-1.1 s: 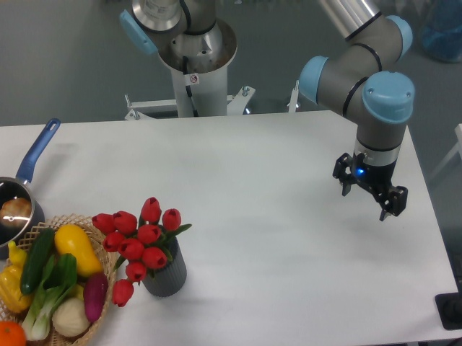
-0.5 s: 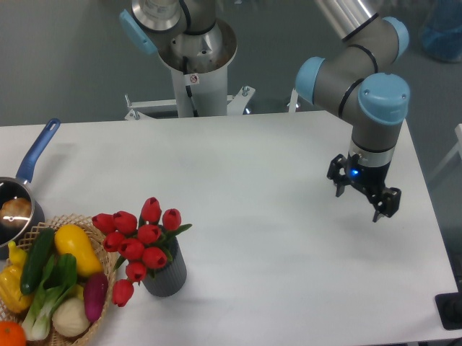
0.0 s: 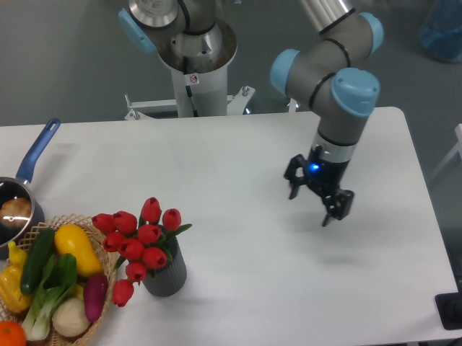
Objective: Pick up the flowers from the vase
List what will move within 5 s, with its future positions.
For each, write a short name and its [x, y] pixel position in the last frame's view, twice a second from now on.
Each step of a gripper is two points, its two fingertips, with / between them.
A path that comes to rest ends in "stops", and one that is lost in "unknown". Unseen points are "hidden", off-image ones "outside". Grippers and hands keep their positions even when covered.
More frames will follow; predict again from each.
red tulip bouquet: [140, 247] [140, 247] [140, 247] [139, 247] [136, 246] [129, 248] [132, 248] [127, 229] [124, 198] [132, 163] [178, 140]
gripper: [325, 222]/[294, 198] [263, 234]/[232, 206] [209, 244]/[178, 211] [181, 247]/[151, 211] [161, 256]/[134, 216] [142, 244]/[137, 236] [147, 239]/[147, 239] [139, 221]/[139, 221] [135, 194]/[135, 194] [137, 165]/[137, 165] [189, 134]/[189, 134]

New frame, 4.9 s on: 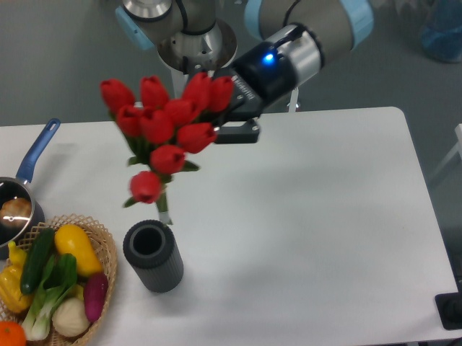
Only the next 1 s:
red tulip bouquet: [163, 138] [231, 147] [284, 198]
gripper: [172, 138]/[172, 138] [237, 149]/[237, 149] [292, 195]/[292, 195]

